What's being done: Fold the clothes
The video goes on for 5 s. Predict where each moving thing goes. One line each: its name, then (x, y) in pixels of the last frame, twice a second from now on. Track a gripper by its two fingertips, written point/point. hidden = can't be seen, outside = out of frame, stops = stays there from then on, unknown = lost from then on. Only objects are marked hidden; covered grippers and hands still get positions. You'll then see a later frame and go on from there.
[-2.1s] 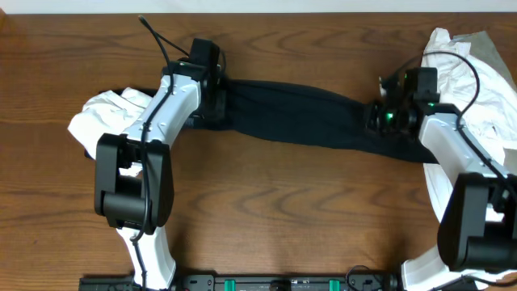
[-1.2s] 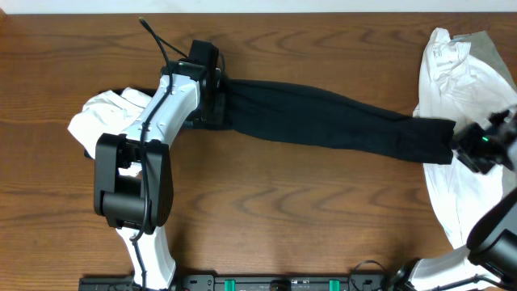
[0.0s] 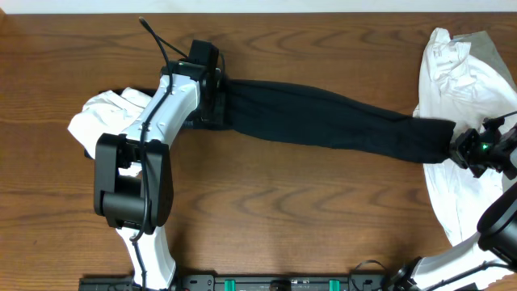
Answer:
black leggings with red-trimmed waistband: (320, 119) (329, 122) (315, 119) (301, 116) (298, 116) (297, 116) (288, 115) (272, 113) (264, 114) (287, 123) (306, 125)
robot's left gripper: (198, 115)/(217, 117) (182, 90)/(208, 92) (165, 87)/(195, 89) (160, 90)/(191, 91) (188, 94)/(216, 96) (209, 110)/(240, 109) (223, 110)/(239, 108) (226, 117)/(227, 117) (217, 87)/(218, 87) (283, 106)/(284, 106) (304, 115)/(305, 115)
robot's right gripper: (444, 148)/(444, 148) (490, 115)/(490, 115) (368, 80)/(368, 80) (290, 104)/(302, 102) (350, 99)/(368, 104) (365, 121)/(384, 126) (367, 123)/(383, 126) (368, 127)/(382, 130) (368, 127)/(382, 130) (375, 140)/(390, 145) (384, 147)/(400, 151)

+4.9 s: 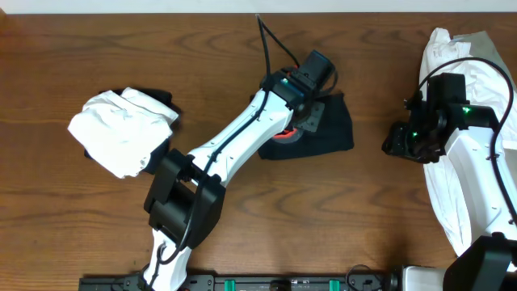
black leggings with red-trimmed waistband: (305, 125) (307, 124) (308, 123) (309, 122) (314, 127) (317, 129) (317, 130) (316, 130) (315, 131) (316, 132) (322, 131)
robot's left gripper: (303, 117)/(304, 117) (303, 117)/(304, 117) (303, 116)/(304, 116) (317, 102)/(318, 102) (328, 118)/(330, 119) (337, 112)/(353, 115) (277, 121)/(293, 124) (265, 122)/(280, 122) (263, 142)/(278, 143) (262, 141)/(281, 141) (262, 139)/(284, 140)
robot's right gripper: (383, 147)/(400, 151) (384, 129)/(395, 132) (352, 121)/(353, 121) (343, 130)/(343, 130) (338, 127)/(347, 132) (376, 124)/(386, 131) (363, 112)/(368, 115) (316, 119)/(324, 118) (359, 124)/(367, 126) (331, 120)/(337, 120) (333, 129)/(336, 129)

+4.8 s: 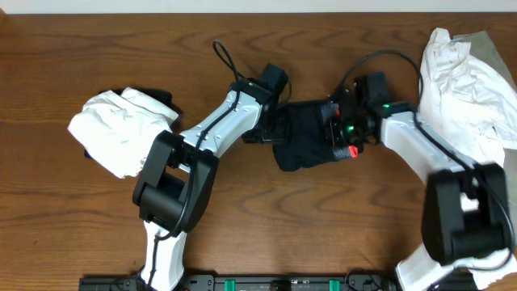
black leggings with red-trimmed waistband: (316, 133) (330, 128) (331, 132) (335, 133) (331, 134) (247, 104) (161, 100) (132, 119) (127, 124) stops
robot's left gripper: (262, 139)/(283, 139) (263, 139)/(285, 140) (283, 127)/(311, 119) (307, 138)/(330, 125) (315, 141)/(317, 140) (238, 97)/(240, 96) (147, 96)/(149, 94) (84, 145)/(114, 119) (57, 149)/(90, 123) (136, 120)/(140, 121) (100, 175)/(160, 181)
robot's right gripper: (323, 137)/(328, 136) (338, 125)/(347, 126) (337, 135)/(344, 137) (338, 136)/(345, 137) (341, 139)/(348, 141) (364, 111)/(373, 112) (365, 117)/(373, 119) (371, 119)/(380, 121) (371, 123)/(382, 125) (368, 125)/(382, 123) (378, 172)/(428, 149)

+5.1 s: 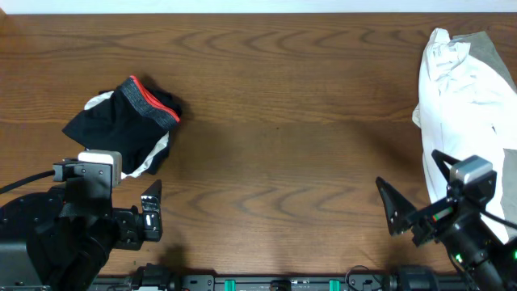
robot's left gripper: (100, 175)/(160, 181) (100, 175)/(160, 182) (101, 175)/(160, 181) (101, 175)/(160, 182) (101, 175)/(160, 182) (101, 175)/(161, 182) (99, 175)/(161, 183) (125, 172)/(177, 178) (139, 170)/(186, 176) (152, 178)/(194, 183) (152, 177)/(194, 183)
robot's right gripper: (379, 178)/(430, 154) (373, 197)/(420, 176) (361, 200)/(406, 180) (340, 197)/(377, 177) stops

